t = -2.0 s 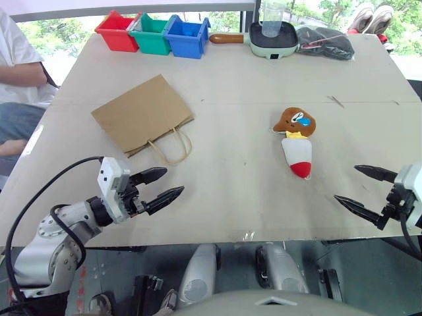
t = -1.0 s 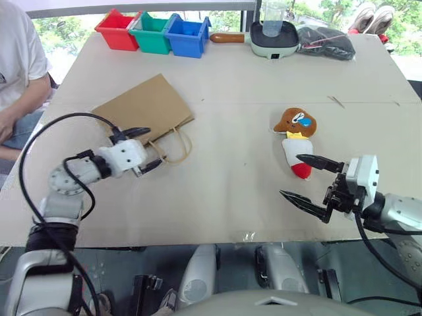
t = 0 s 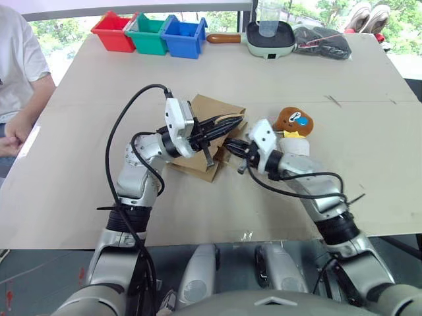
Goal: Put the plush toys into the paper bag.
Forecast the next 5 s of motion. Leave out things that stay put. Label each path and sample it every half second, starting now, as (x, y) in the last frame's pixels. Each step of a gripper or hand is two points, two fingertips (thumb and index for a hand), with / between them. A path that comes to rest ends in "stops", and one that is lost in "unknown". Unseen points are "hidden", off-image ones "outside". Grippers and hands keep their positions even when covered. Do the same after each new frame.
brown paper bag: (204, 137) (199, 137) (193, 130) (190, 129) (190, 128) (191, 126) (192, 126) (187, 134) (190, 135) (189, 132) (181, 128)
white, red and yellow plush toy: (295, 153) (292, 153) (291, 153) (291, 153) (293, 152) (295, 153) (222, 130) (193, 142) (190, 143) (193, 140) (188, 137)
brown plush toy: (293, 122) (291, 121) (289, 122) (289, 122) (290, 120) (292, 121) (292, 121) (292, 121) (292, 121) (290, 120) (222, 119)
left gripper: (241, 116)/(243, 118) (208, 86)/(210, 88) (167, 63)/(170, 64) (172, 70)/(175, 71) (191, 80)/(193, 81) (198, 76)/(201, 77) (204, 70)/(206, 72) (212, 84)/(214, 86) (197, 81)/(200, 82) (197, 74)/(199, 76) (207, 78)/(210, 80)
right gripper: (225, 140)/(223, 144) (201, 149)/(199, 152) (193, 146)/(191, 150) (205, 141)/(202, 145) (277, 139)/(270, 144) (300, 151)/(293, 163) (232, 125)/(226, 133) (196, 140)/(193, 151) (269, 107)/(255, 130) (290, 115)/(286, 125) (221, 115)/(220, 125)
person's hand: (13, 138)/(9, 151) (5, 147)/(10, 162) (3, 149)/(9, 162) (3, 148)/(9, 162) stops

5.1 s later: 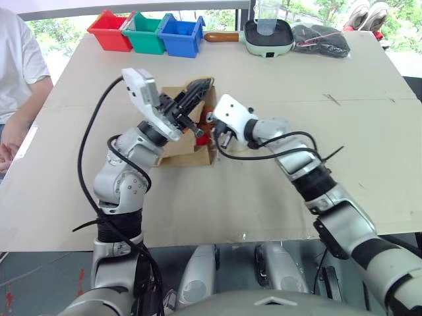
brown paper bag: (179, 127) (174, 128) (178, 136) (220, 143) (224, 140) (215, 138) (207, 136) (202, 128) (197, 126) (201, 127) (209, 128)
white, red and yellow plush toy: (187, 136) (176, 136) (182, 141) (219, 148) (222, 149) (214, 147) (207, 145) (200, 142) (196, 140) (202, 140) (213, 139)
brown plush toy: (208, 118) (205, 123) (206, 135) (241, 144) (262, 139) (247, 139) (231, 137) (218, 125) (209, 119) (212, 117) (224, 116)
left gripper: (209, 78)/(212, 80) (210, 83)/(212, 85) (222, 78)/(224, 80) (253, 75)/(256, 77) (249, 91)/(251, 93) (237, 85)/(240, 87) (219, 74)/(222, 76) (187, 51)/(190, 53) (178, 50)/(182, 51) (183, 56)/(187, 58) (191, 62)/(194, 63)
right gripper: (208, 115)/(206, 125) (204, 118)/(203, 128) (206, 132)/(205, 140) (246, 141)/(244, 150) (269, 138)/(267, 145) (253, 134)/(246, 146) (248, 129)/(237, 144) (274, 141)/(262, 149) (258, 143)/(253, 146) (248, 123)/(246, 126) (255, 98)/(251, 102)

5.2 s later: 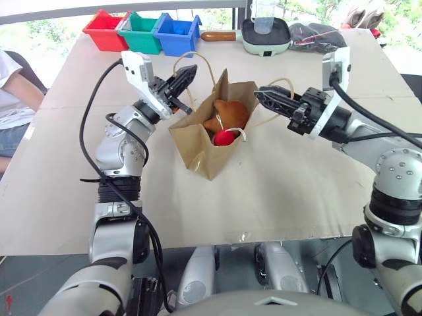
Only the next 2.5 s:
brown paper bag: (213, 128) (219, 129) (215, 127) (218, 123) (242, 129) (247, 127)
white, red and yellow plush toy: (217, 138) (221, 140) (215, 135) (213, 133) (230, 136) (234, 133)
brown plush toy: (228, 116) (231, 117) (226, 114) (227, 115) (251, 126) (257, 126)
left gripper: (194, 65)/(197, 66) (176, 100)/(187, 110) (176, 125)/(194, 143) (189, 124)/(209, 135) (208, 116)/(216, 121) (208, 103)/(217, 124)
right gripper: (258, 88)/(254, 93) (278, 125)/(267, 141) (243, 144)/(238, 154) (212, 146)/(210, 151) (293, 140)/(274, 164) (320, 140)/(296, 169)

